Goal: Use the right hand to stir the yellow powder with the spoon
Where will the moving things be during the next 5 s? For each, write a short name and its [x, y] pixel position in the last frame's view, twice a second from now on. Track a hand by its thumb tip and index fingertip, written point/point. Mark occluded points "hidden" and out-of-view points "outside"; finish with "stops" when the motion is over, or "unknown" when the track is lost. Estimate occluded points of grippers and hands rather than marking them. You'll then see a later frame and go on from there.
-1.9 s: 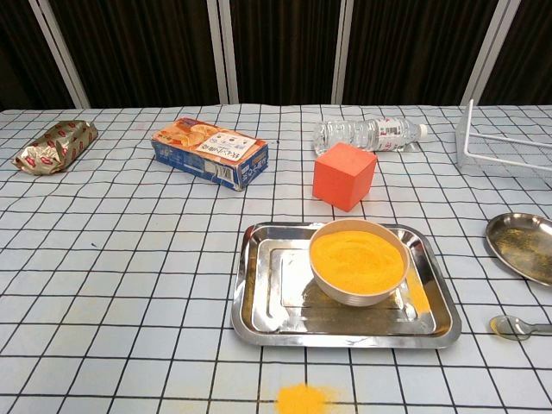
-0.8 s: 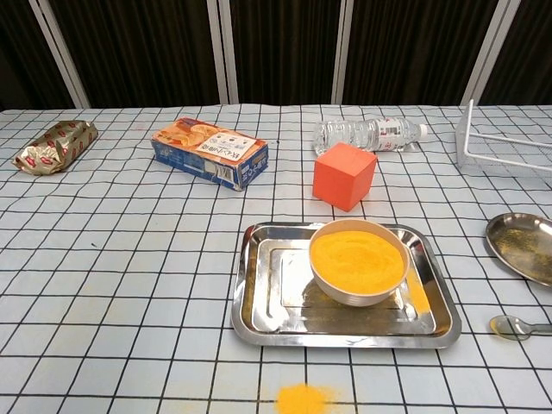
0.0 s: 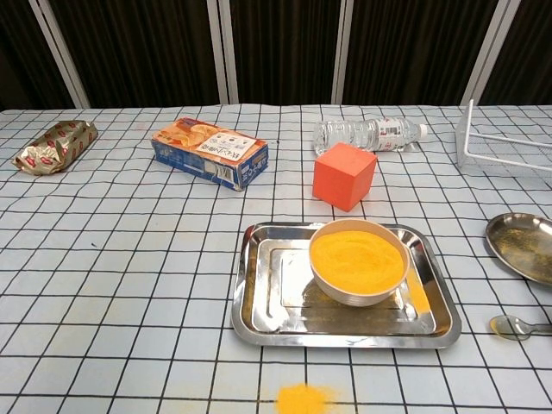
metal spoon: [549, 329] [549, 329] [549, 329] [549, 329] [549, 329] [548, 328] [546, 324] [541, 286] [493, 234] [438, 234] [405, 236]
right robot hand: outside outside outside outside outside [550, 337]/[550, 318] [550, 331]/[550, 315] [550, 294]/[547, 278] [505, 242]/[499, 228] [451, 241]/[445, 228] [421, 240]/[415, 229]

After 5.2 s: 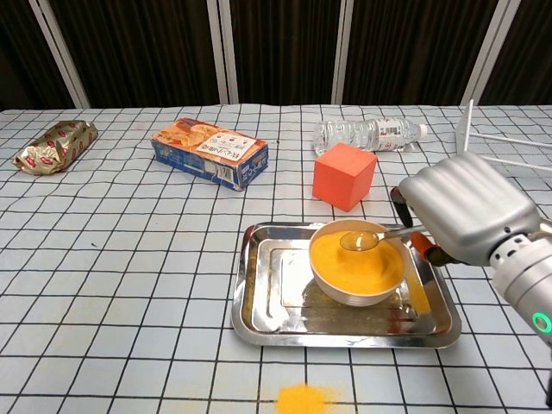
metal spoon: [398, 233] [399, 240] [395, 246] [396, 247] [397, 248] [397, 252] stops
right robot hand: [415, 236]/[409, 225] [418, 242]/[410, 230] [418, 246]/[404, 226] [427, 246]/[400, 214] [447, 243]/[423, 228] [448, 254]/[427, 241] [449, 257]/[427, 243] [448, 259]/[424, 237] [451, 259]/[424, 222] [460, 253]/[428, 194] [469, 265]/[459, 233]

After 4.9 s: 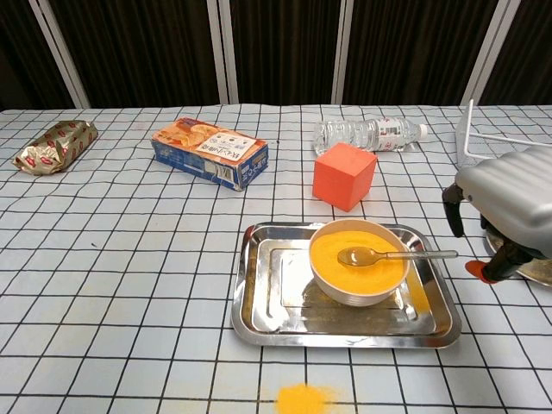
metal spoon: [398, 255] [398, 255] [398, 255] [398, 254] [398, 254] [398, 255] [398, 255] [398, 251] [387, 237] [384, 229] [390, 237]
right robot hand: [469, 266]/[458, 234] [467, 260]/[461, 232] [456, 269]/[449, 243] [448, 260]/[442, 242] [439, 265]/[434, 248] [435, 261]/[430, 249] [435, 258]/[431, 249] [435, 251]/[430, 245] [424, 228]/[418, 222] [420, 210]/[412, 203] [424, 218]/[413, 210]

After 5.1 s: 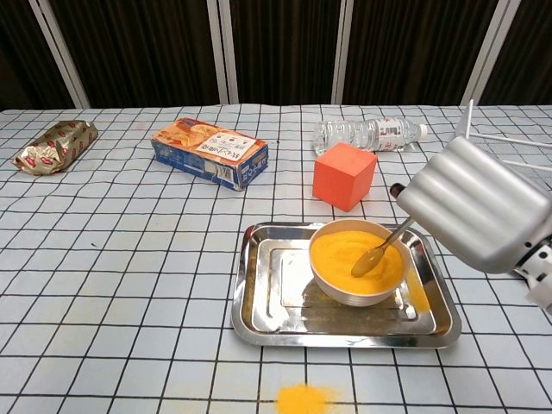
metal spoon: [392, 238] [415, 225] [421, 243] [406, 242] [396, 234] [393, 227] [411, 237] [411, 241] [398, 235] [392, 225] [388, 212]
right robot hand: [425, 219]/[413, 211] [449, 205]/[438, 196] [453, 223]/[442, 216] [435, 221]/[425, 214] [424, 212]/[416, 204] [423, 206]/[414, 198] [441, 216]/[431, 208] [439, 222]/[431, 215] [424, 215]/[415, 207] [420, 204]/[410, 196] [418, 193]/[410, 184]

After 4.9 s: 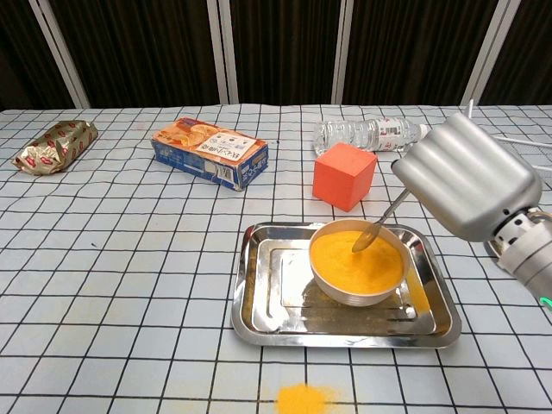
metal spoon: [388, 213] [389, 210] [381, 216] [379, 228] [383, 239] [382, 211] [379, 210] [378, 213] [378, 222] [376, 233] [381, 233]
right robot hand: [418, 193]/[410, 185] [419, 190]/[411, 181] [410, 198]/[401, 190] [412, 215]/[403, 207] [418, 223]/[409, 215] [417, 194]/[409, 185] [412, 194]/[404, 185] [410, 198]/[401, 190] [411, 209]/[403, 201] [411, 221]/[402, 214] [417, 216]/[409, 208]

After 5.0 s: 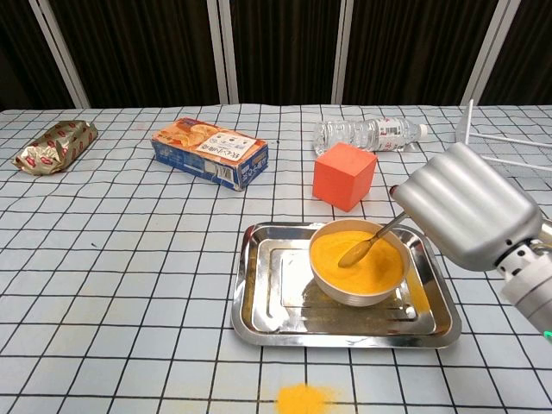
metal spoon: [381, 233] [398, 225] [403, 246] [395, 239] [385, 235] [382, 222] [381, 211] [383, 216] [381, 223] [438, 177] [542, 198]
right robot hand: [417, 216]/[409, 208] [434, 207]/[424, 199] [436, 228]/[428, 220] [426, 221]/[417, 213] [411, 214]/[403, 205] [412, 200]/[404, 193] [412, 189]/[403, 181] [410, 193]/[401, 185] [407, 202]/[398, 193] [471, 155]/[463, 145] outside

